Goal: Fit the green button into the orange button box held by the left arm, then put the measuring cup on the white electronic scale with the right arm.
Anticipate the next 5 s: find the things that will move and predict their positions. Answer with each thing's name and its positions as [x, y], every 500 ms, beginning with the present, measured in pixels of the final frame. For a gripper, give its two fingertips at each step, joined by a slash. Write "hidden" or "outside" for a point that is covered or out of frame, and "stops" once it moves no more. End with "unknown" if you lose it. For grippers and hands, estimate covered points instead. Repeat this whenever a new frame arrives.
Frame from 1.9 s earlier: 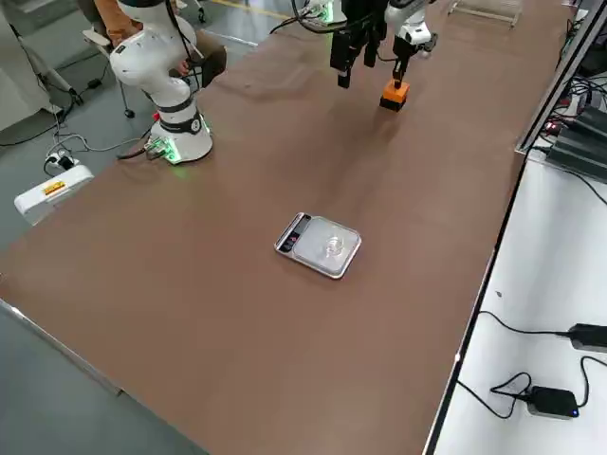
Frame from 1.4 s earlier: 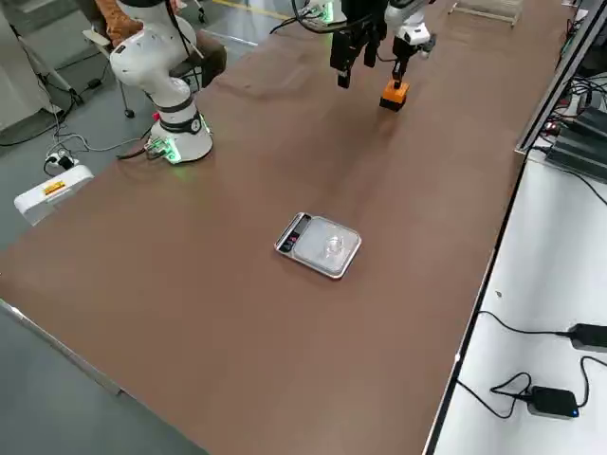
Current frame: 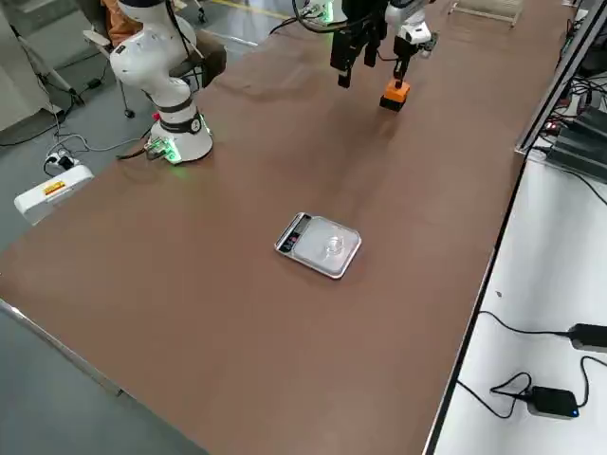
left gripper: [344, 86]/[370, 65] [345, 86]/[370, 65] [346, 86]/[371, 65] [346, 85]/[371, 64] [348, 84]/[372, 63] [349, 81]/[373, 61] [351, 78]/[374, 57] stops

